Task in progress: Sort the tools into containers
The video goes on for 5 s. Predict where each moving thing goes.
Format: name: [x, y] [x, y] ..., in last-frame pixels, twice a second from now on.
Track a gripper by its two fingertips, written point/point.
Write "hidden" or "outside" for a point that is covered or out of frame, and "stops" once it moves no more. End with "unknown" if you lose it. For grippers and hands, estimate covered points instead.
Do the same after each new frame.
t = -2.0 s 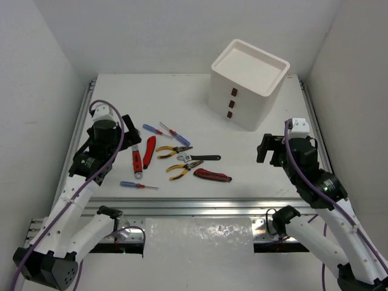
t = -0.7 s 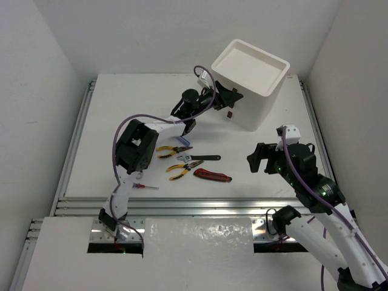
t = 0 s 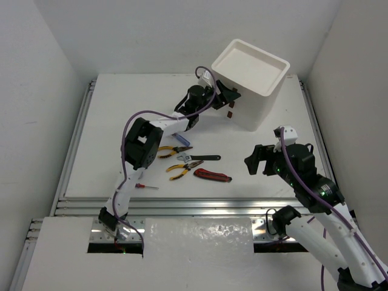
white drawer with brown handle: [244, 85] [244, 84] [245, 84] [241, 87] [232, 93] stops
blue-handled screwdriver: [176, 135] [176, 135] [176, 135] [176, 135] [176, 135] [176, 135] [176, 135] [176, 134] [179, 129] [187, 92] [216, 97]
robot's left gripper: [232, 98]/[239, 94] [232, 96]/[237, 93] [235, 88]/[236, 87] [231, 91]/[231, 91] [215, 99]/[215, 99] [200, 103]/[212, 97] [133, 114]/[153, 101] [107, 144]/[130, 136] [115, 142]/[138, 136] stops
robot's right gripper: [245, 159]/[266, 156] [244, 159]/[265, 157] [243, 159]/[264, 157] [242, 160]/[263, 157] [240, 161]/[260, 158] [234, 160]/[254, 157] [202, 151]/[217, 145] [182, 140]/[190, 135] [184, 140]/[186, 138] [192, 104]/[195, 102] [230, 93]/[233, 91]

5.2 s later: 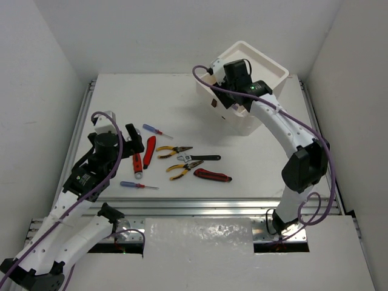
blue-handled screwdriver: [156, 131] [156, 131] [156, 131] [156, 131] [158, 121] [161, 102] hidden [222, 100] stops
blue-handled screwdriver: [138, 186] [138, 186] [138, 186] [138, 186] [138, 186] [138, 186] [138, 186] [138, 186] [138, 186] [138, 186] [144, 172]
robot's left gripper: [116, 141]/[139, 136] [113, 141]/[136, 135] [113, 141]/[136, 135] [115, 141]/[138, 135] [116, 140]/[139, 135] [115, 140]/[139, 135] [111, 142]/[134, 135] [113, 153]/[132, 139] [123, 180]/[134, 162] [126, 191]/[133, 176] [128, 186]/[129, 184]
robot's right gripper: [225, 99]/[236, 91] [184, 108]/[195, 96] [167, 137]/[173, 129] [164, 139]/[168, 133] [163, 138]/[163, 138] [166, 114]/[166, 114] [227, 77]/[227, 77] [227, 98]/[239, 90] [217, 96]/[234, 85] [211, 105]/[227, 93] [204, 110]/[219, 97]

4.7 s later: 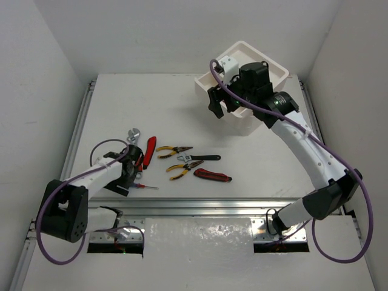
white drawer with brown handle: [230, 95] [230, 95] [230, 95] [230, 95] [230, 95] [230, 95] [231, 93] [241, 86] stops
blue-handled screwdriver: [138, 186] [147, 165] [159, 148] [187, 110] [214, 91] [225, 100] hidden hidden hidden hidden hidden
robot's left gripper: [125, 192]/[131, 179] [128, 181]/[129, 179] [158, 138]/[159, 137] [151, 131]/[165, 121] [139, 135]/[158, 127] [134, 138]/[155, 133] [132, 142]/[153, 137] [131, 142]/[152, 137] [132, 143]/[153, 138] [134, 143]/[155, 139] [136, 143]/[157, 139]
robot's right gripper: [209, 106]/[225, 94] [192, 118]/[206, 106] [161, 154]/[171, 150] [168, 144]/[170, 143] [225, 84]/[228, 82] [218, 94]/[229, 84] [200, 103]/[200, 103] [220, 96]/[220, 96] [220, 99]/[226, 93] [214, 111]/[224, 105] [223, 110]/[233, 111]

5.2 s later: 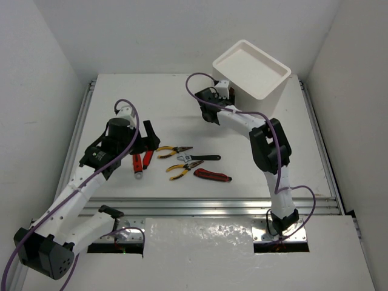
white drawer with brown handle: [240, 98] [240, 98] [238, 99] [235, 102] [226, 107] stops
red and black utility knife: [212, 175] [212, 175] [212, 175] [212, 175] [212, 175] [212, 175] [212, 175] [212, 175] [213, 176] [214, 107] [224, 103]
robot's left gripper: [138, 143]/[158, 140] [141, 144]/[161, 142] [144, 144]/[164, 143] [144, 144]/[164, 143] [144, 144]/[164, 143] [122, 142]/[143, 135] [95, 143]/[116, 130] [109, 142]/[131, 133] [113, 141]/[135, 133] [115, 140]/[137, 134] [128, 139]/[150, 135]
robot's right gripper: [225, 109]/[235, 110] [223, 103]/[231, 105] [228, 103]/[228, 103] [221, 107]/[221, 107] [209, 113]/[209, 113] [181, 121]/[196, 114] [180, 163]/[188, 149] [196, 177]/[203, 164] [205, 178]/[208, 173] [198, 106]/[202, 101] [205, 101]/[220, 85]

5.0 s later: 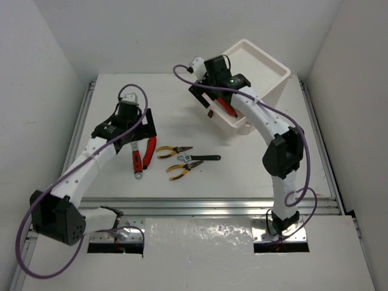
white drawer cabinet: [250, 85] [250, 85] [250, 85] [250, 85] [250, 85] [250, 85] [250, 85] [250, 85] [250, 85] [255, 83] [261, 80]
white drawer with brown handle: [243, 84] [243, 84] [243, 84] [243, 84] [243, 84] [243, 84] [243, 84] [243, 84] [244, 84] [249, 81] [255, 78]
white drawer with brown handle: [226, 107] [226, 107] [226, 107] [226, 107] [226, 107] [226, 107] [226, 107] [226, 107] [228, 106] [239, 99] [246, 95]
red and black utility knife: [225, 105] [230, 106] hidden hidden [230, 105] [230, 105] [230, 106] [230, 107] hidden [235, 99] [241, 95]
red utility knife: [149, 152] [149, 152] [149, 152] [149, 150] [159, 140] [179, 131] [193, 113] [210, 96] hidden hidden hidden
robot's left gripper: [131, 135]/[153, 131] [146, 141]/[161, 140] [143, 146]/[156, 145] [147, 149]/[154, 148] [159, 125]/[166, 123] [175, 128]/[181, 126] [132, 107]/[154, 98] [126, 137]/[148, 133] [126, 135]/[149, 132] stops
robot's right gripper: [204, 99]/[219, 84] [210, 106]/[229, 91] [202, 125]/[217, 111] [194, 129]/[209, 114] [178, 146]/[192, 140] [176, 139]/[176, 139] [201, 106]/[203, 105] [211, 103]/[223, 94] [198, 115]/[198, 115] [214, 103]/[214, 103] [219, 108]/[219, 108]

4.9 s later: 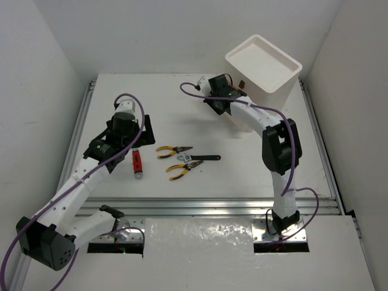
white drawer with brown handle: [246, 95] [246, 95] [249, 93] [253, 90] stops
white drawer with brown handle: [242, 107] [242, 107] [243, 106] [243, 106] [243, 106] [243, 106] [238, 109] [231, 112] stops
robot's left gripper: [129, 136]/[151, 134] [130, 137]/[153, 135] [131, 137]/[153, 135] [131, 137]/[153, 135] [131, 137]/[153, 135] [132, 137]/[154, 135] [133, 137]/[155, 135] [133, 137]/[155, 135] [131, 137]/[153, 135] [96, 135]/[117, 123] [101, 136]/[122, 125]
robot's right gripper: [219, 108]/[219, 108] [218, 112]/[218, 112] [231, 100]/[231, 100] [241, 95]/[241, 95] [239, 101]/[241, 100] [228, 104]/[236, 98] [231, 110]/[232, 110] [217, 117]/[218, 116] [203, 122]/[217, 113] [169, 155]/[173, 139] [170, 151]/[170, 148]

